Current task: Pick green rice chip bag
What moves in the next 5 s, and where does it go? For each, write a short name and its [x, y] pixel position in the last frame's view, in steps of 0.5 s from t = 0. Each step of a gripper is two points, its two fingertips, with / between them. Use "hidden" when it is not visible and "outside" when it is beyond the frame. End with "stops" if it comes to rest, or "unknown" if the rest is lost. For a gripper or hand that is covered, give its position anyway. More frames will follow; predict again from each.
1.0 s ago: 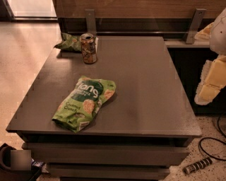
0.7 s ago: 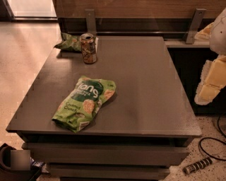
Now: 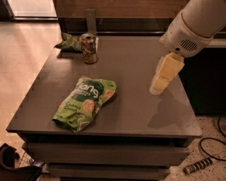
robot gripper with yellow fingers: [154, 92]/[160, 40] [124, 97]/[137, 48] [110, 97]/[129, 50] [102, 94]/[126, 51] [88, 90]/[122, 53] [78, 89]/[124, 62] [74, 88]/[125, 66] [71, 90]/[124, 70] [64, 94]/[120, 78] [57, 97]/[114, 90] [54, 100]/[112, 100]

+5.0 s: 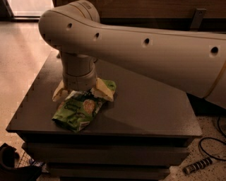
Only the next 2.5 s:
green rice chip bag: [84, 103] [85, 102] [89, 100] [92, 98] [93, 97] [98, 81]
robot gripper with yellow fingers: [54, 100]/[112, 100] [59, 104]/[115, 105] [66, 106]/[114, 107] [73, 105]/[108, 106] [76, 103]/[106, 104] [82, 86]/[109, 87]

